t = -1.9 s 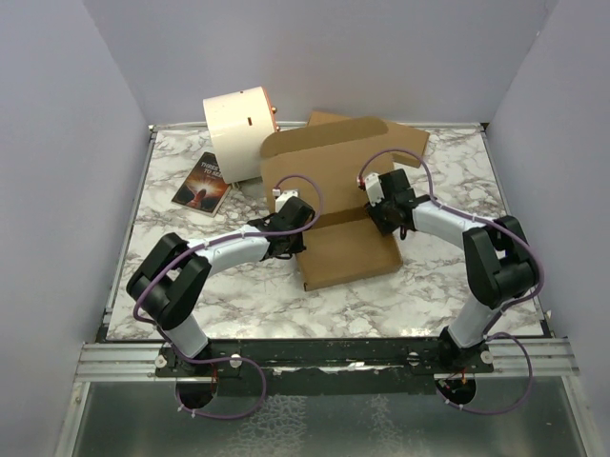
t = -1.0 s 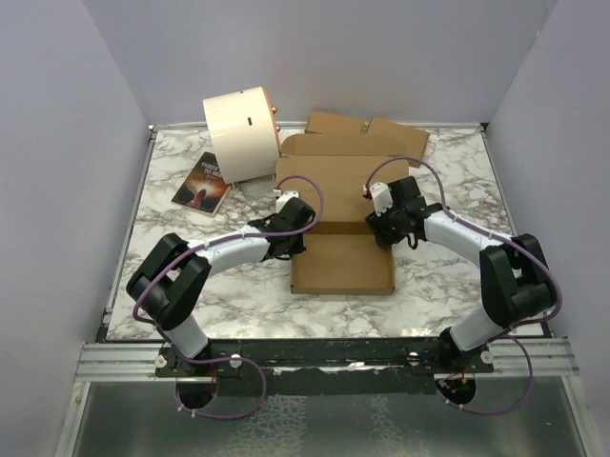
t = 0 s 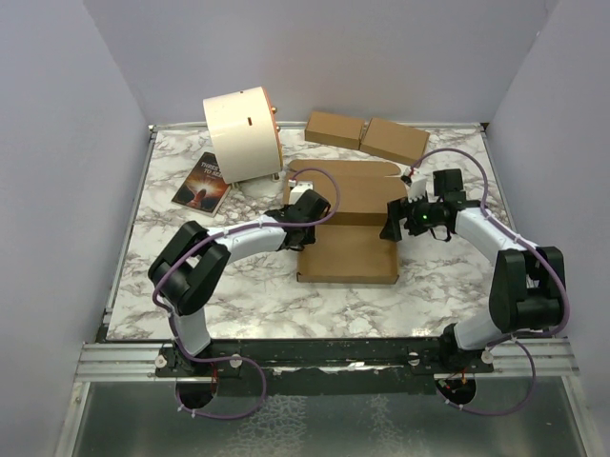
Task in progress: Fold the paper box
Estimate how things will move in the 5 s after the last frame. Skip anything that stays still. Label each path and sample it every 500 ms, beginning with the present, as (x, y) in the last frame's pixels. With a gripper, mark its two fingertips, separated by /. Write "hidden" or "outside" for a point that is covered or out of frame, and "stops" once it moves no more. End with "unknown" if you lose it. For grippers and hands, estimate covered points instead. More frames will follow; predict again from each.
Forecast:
brown cardboard box with hinged lid: (345, 219) (344, 220) (342, 223) (343, 224) (341, 225) (341, 225) (339, 224) (336, 223) stops
robot's left gripper: (297, 235)/(306, 236) (295, 240)/(308, 241) (295, 251)/(296, 251) (288, 250)/(299, 251) (289, 244)/(301, 246) (291, 249)/(291, 249) (284, 249)/(285, 249) (283, 250)/(286, 251) (277, 252)/(283, 254) (278, 243)/(289, 246) (253, 218)/(273, 219)

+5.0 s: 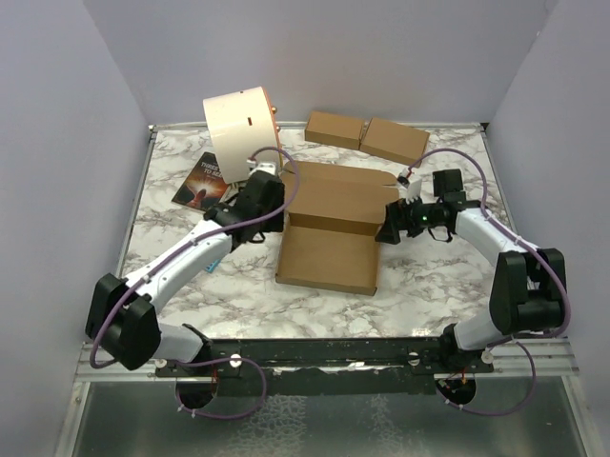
small blue block: (213, 262) (213, 262) (213, 262) (215, 261) (227, 251) (300, 246) (313, 247) (327, 249) (335, 250) stops
robot's left gripper: (257, 219)/(277, 221) (199, 244)/(230, 249) (205, 254)/(226, 260) (214, 255)/(224, 258) (226, 244)/(236, 245) (297, 234)/(305, 236) (335, 240)/(344, 243) (333, 242)/(346, 248) (313, 218)/(332, 225) (255, 210)/(282, 209) (270, 203)/(286, 198)
robot's right gripper: (377, 238)/(396, 227) (378, 236)/(397, 222) (379, 236)/(397, 223) (379, 236)/(397, 223) (380, 235)/(399, 222) (386, 231)/(405, 219) (390, 229)/(409, 217) (391, 229)/(409, 217) (392, 223)/(410, 213) (394, 183)/(408, 176) (400, 200)/(410, 199)

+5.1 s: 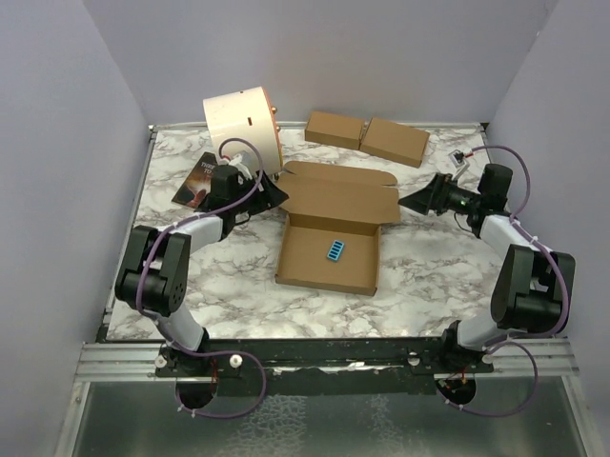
brown cardboard box with hinged lid: (333, 225) (333, 225) (336, 230) (346, 242) (352, 248) (352, 249) (352, 249) (350, 251) stops
small blue block: (335, 250) (335, 250) (337, 258) (342, 274) (346, 281) (345, 281) (345, 281) (346, 285) (346, 289) stops
robot's left gripper: (271, 201)/(286, 196) (278, 203)/(283, 200) (283, 203)/(283, 203) (296, 218)/(297, 218) (298, 221)/(299, 220) (298, 221)/(299, 220) (298, 221)/(299, 220) (281, 215)/(292, 208) (286, 207)/(297, 202) (291, 202)/(296, 200) (293, 201)/(293, 201)
robot's right gripper: (400, 200)/(410, 199) (403, 200)/(412, 199) (404, 201)/(413, 201) (413, 206)/(423, 210) (419, 214)/(429, 222) (417, 222)/(419, 226) (418, 222)/(418, 223) (417, 221)/(417, 222) (414, 219)/(414, 219) (410, 218)/(410, 218) (410, 214)/(410, 214)

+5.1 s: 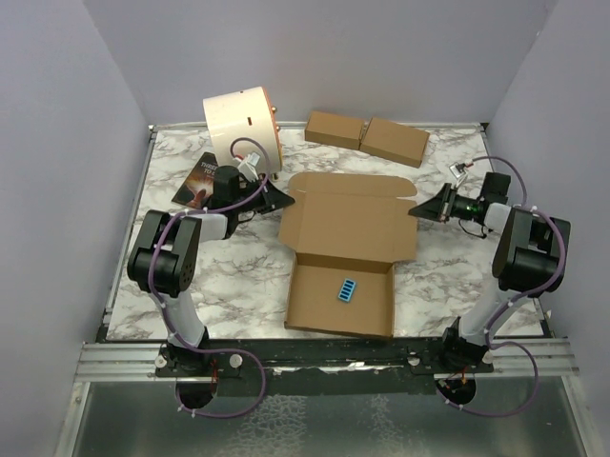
brown cardboard box with hinged lid: (347, 250) (354, 221) (359, 196) (356, 188) (357, 194) (360, 198) (360, 203) (361, 208) (363, 213) (364, 218) (365, 222)
small blue block: (347, 289) (355, 263) (361, 239) (357, 229) (358, 231) (361, 234) (361, 237) (362, 239) stops
robot's left gripper: (292, 199)/(293, 199) (297, 173)/(297, 173) (303, 159)/(303, 159) (300, 158)/(301, 158) (302, 166)/(302, 166) (308, 173)/(308, 173) (307, 176)/(308, 176) (310, 182)/(311, 182) (312, 190)/(313, 190) (312, 196)/(312, 196) (314, 199)/(315, 199)
robot's right gripper: (409, 211)/(409, 211) (412, 175)/(412, 174) (411, 158)/(412, 157) (408, 153)/(409, 152) (406, 161)/(407, 160) (409, 165)/(411, 164) (410, 170)/(411, 169) (411, 174)/(413, 173) (412, 179)/(414, 179) (412, 184)/(414, 183) (413, 192)/(415, 191)

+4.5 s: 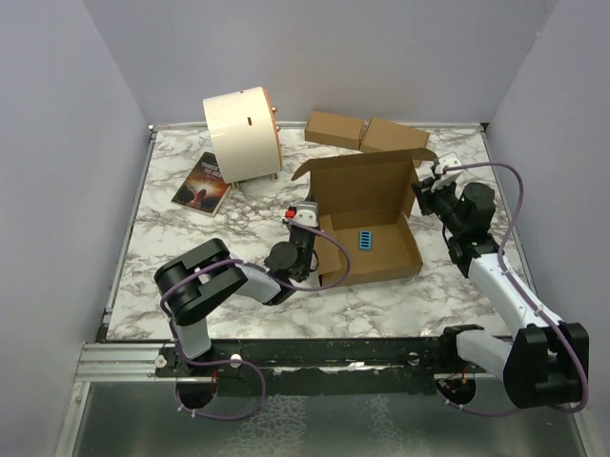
brown cardboard box with hinged lid: (364, 218) (365, 222) (365, 225) (365, 225) (365, 230) (365, 234) (363, 237) (358, 243) (355, 247) stops
small blue block: (365, 240) (365, 241) (364, 243) (364, 243) (364, 244) (364, 244) (362, 242) (357, 245) (354, 249) stops
robot's left gripper: (312, 196)/(313, 196) (314, 199)/(315, 199) (315, 202)/(317, 202) (318, 202)/(320, 202) (321, 211)/(322, 211) (322, 217)/(323, 217) (322, 225)/(324, 225) (318, 231)/(319, 231) (316, 235)/(317, 236) (311, 231)/(331, 237) (292, 248)/(312, 254)
robot's right gripper: (412, 184)/(414, 183) (413, 192)/(415, 191) (414, 195)/(415, 194) (414, 196)/(415, 195) (414, 202)/(415, 202) (414, 207)/(415, 206) (411, 208)/(412, 207) (408, 208)/(409, 208) (400, 210)/(401, 209) (401, 207)/(403, 206) (402, 203)/(404, 202)

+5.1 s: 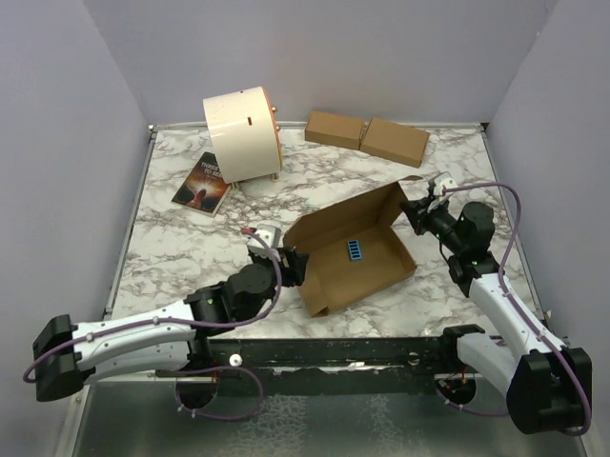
brown cardboard box with hinged lid: (352, 248) (351, 248) (351, 248) (352, 248) (355, 246) (355, 243) (351, 234) (355, 220) (358, 211) stops
small blue block: (354, 249) (354, 249) (354, 249) (354, 249) (354, 249) (353, 247) (352, 239) (357, 234) stops
robot's left gripper: (287, 249)/(307, 254) (280, 291)/(296, 290) (297, 288)/(313, 286) (310, 275)/(324, 272) (307, 280)/(324, 276) (311, 280)/(319, 278) (302, 256)/(306, 256) (304, 231)/(304, 231) (308, 226)/(308, 226) (304, 223)/(305, 223) (305, 221)/(305, 222)
robot's right gripper: (402, 203)/(404, 202) (402, 202)/(404, 202) (402, 202)/(403, 202) (402, 203)/(403, 202) (401, 203)/(403, 202) (401, 203)/(402, 202) (400, 203)/(402, 203) (394, 218)/(405, 213) (394, 224)/(407, 216) (399, 236)/(416, 216) (407, 202)/(427, 168)

